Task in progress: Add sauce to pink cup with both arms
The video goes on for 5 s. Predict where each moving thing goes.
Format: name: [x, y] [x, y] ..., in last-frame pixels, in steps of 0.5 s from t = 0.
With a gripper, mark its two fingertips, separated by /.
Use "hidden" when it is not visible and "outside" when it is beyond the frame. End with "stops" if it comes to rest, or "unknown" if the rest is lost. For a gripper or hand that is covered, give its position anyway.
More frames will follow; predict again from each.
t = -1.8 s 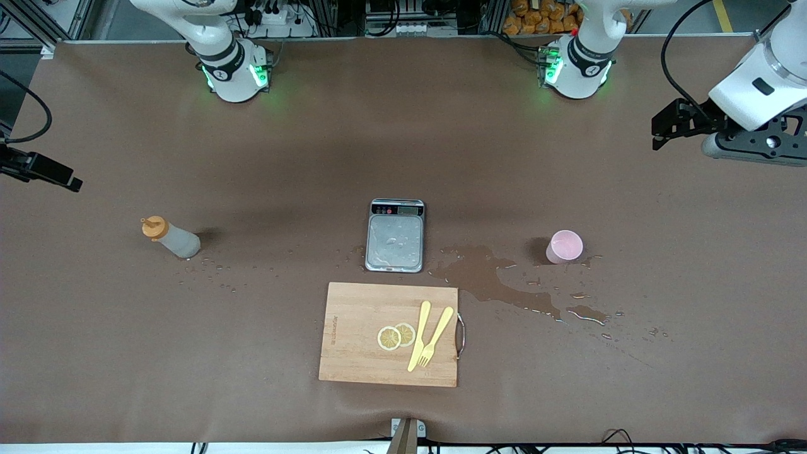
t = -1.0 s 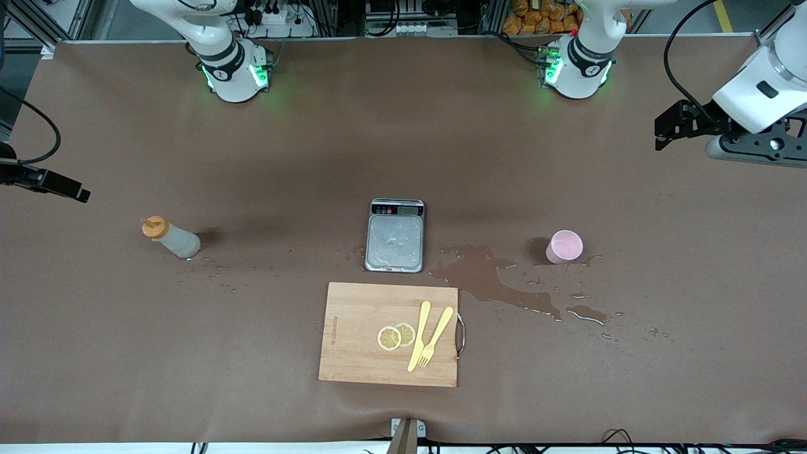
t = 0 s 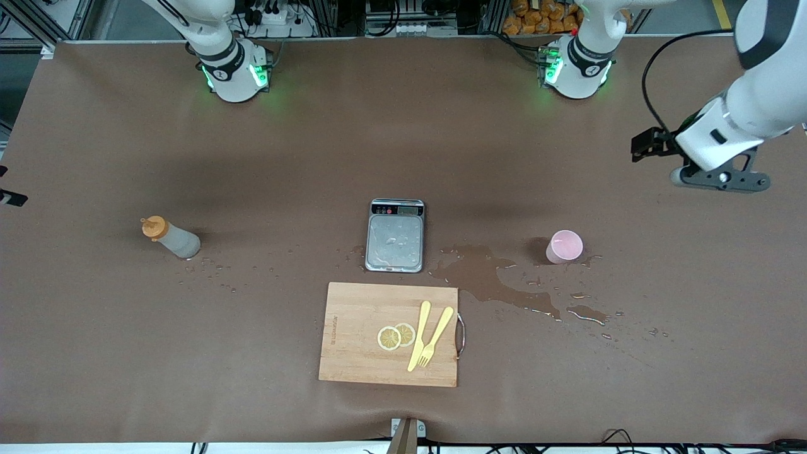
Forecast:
pink cup: [564, 247] [564, 247] [564, 247] [564, 247] [564, 247] [564, 247] [564, 247] [568, 247] [580, 243] [588, 237] [537, 224]
robot's left gripper: [635, 159]/[682, 164] [607, 192]/[648, 196] [585, 226]/[621, 230] [572, 243]/[606, 247] [566, 243]/[599, 247] [563, 245]/[591, 249] [567, 250]/[572, 250] [574, 255]/[575, 255] [587, 257]/[588, 257] [598, 242]/[599, 242] [564, 234]/[566, 234]
robot's right gripper: [6, 174]/[25, 201] [31, 177]/[34, 211] [63, 190]/[59, 225] [91, 201]/[84, 235] [117, 210]/[110, 243] [138, 214]/[133, 247] [157, 219]/[154, 251] [167, 220]/[164, 252] [171, 221]/[168, 253] [177, 220]/[175, 250] [180, 224]/[178, 247]

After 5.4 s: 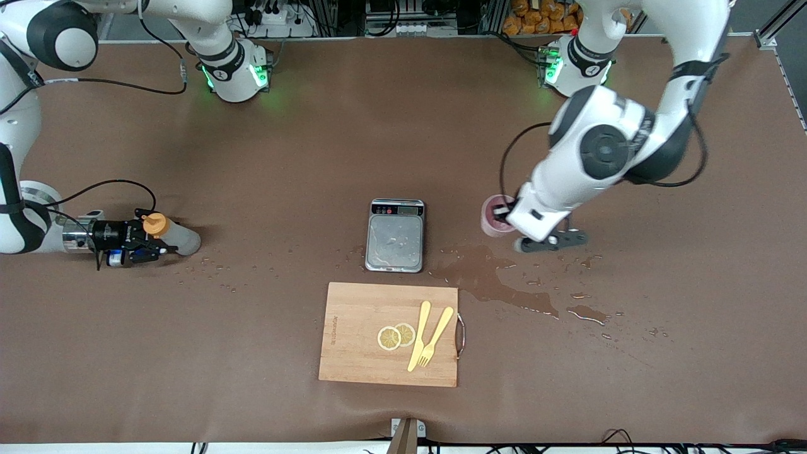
pink cup: [498, 216] [435, 211] [398, 218] [390, 231] [389, 240] stops
sauce bottle with orange cap: [174, 235] [169, 237] [163, 240] [153, 244] [152, 247] [169, 252] [200, 253] [247, 251] [289, 245] [315, 239] [324, 231]
robot's left gripper: [507, 220]/[509, 220] [440, 212]/[441, 212] [405, 219]/[406, 219] [400, 234]/[402, 234] [391, 242]/[407, 237] [385, 246]/[418, 236] [413, 235]/[450, 226] [477, 224]/[516, 220] [530, 193]/[571, 197] [583, 177]/[627, 182] [596, 167]/[641, 173]
robot's right gripper: [179, 225]/[177, 247] [174, 230]/[173, 247] [167, 232]/[166, 250] [153, 234]/[153, 254] [150, 236]/[150, 257] [171, 241]/[171, 262] [201, 243]/[200, 264] [243, 239]/[240, 260] [280, 232]/[276, 251] [298, 225]/[293, 243] [301, 217]/[297, 233]

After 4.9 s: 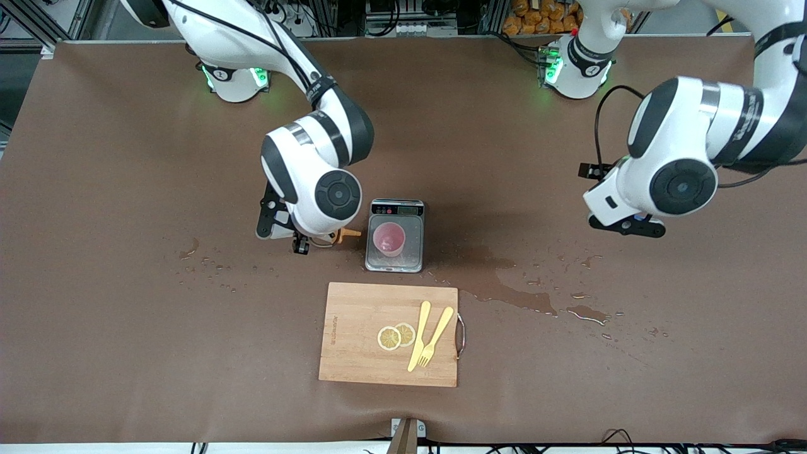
sauce bottle with orange cap: [323, 232] [327, 227] [328, 228] [320, 236] [295, 254] [264, 259] [224, 265] [202, 257] [182, 246] [167, 236] [169, 232]
robot's left gripper: [593, 170]/[638, 176] [617, 160]/[667, 163] [645, 167]/[699, 169] [647, 160]/[702, 167] [642, 156]/[696, 159] [651, 151]/[704, 154] stops
robot's right gripper: [300, 218]/[297, 234] [300, 217]/[297, 233] [301, 219]/[298, 235] [300, 224]/[297, 240] [280, 240]/[276, 257] [255, 247]/[254, 265] [222, 255]/[221, 272] [199, 251]/[200, 268] [178, 239]/[179, 256] [171, 228]/[171, 243] [174, 225]/[174, 239]

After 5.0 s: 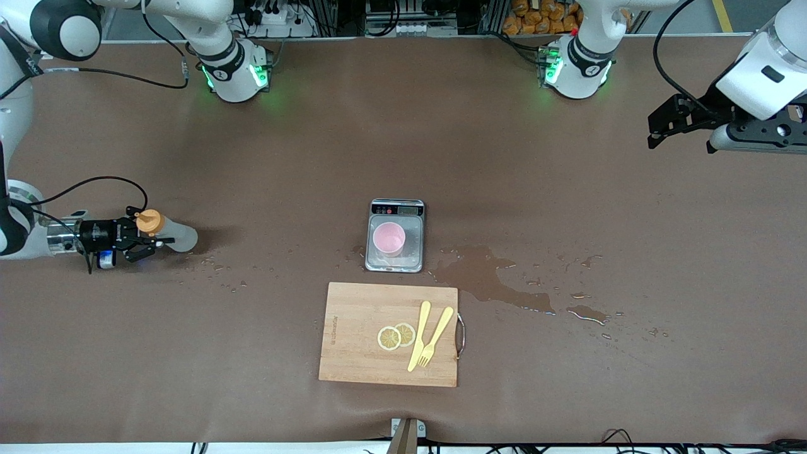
robot's right gripper: [174, 225]/[174, 239] [179, 224]/[179, 237] [181, 226]/[180, 241] [170, 222]/[169, 254] [138, 221]/[135, 254] [109, 214]/[112, 247] [112, 213]/[122, 246] [125, 207]/[149, 236] [97, 176]/[132, 196] [29, 139]/[72, 153] [33, 145]/[79, 157]

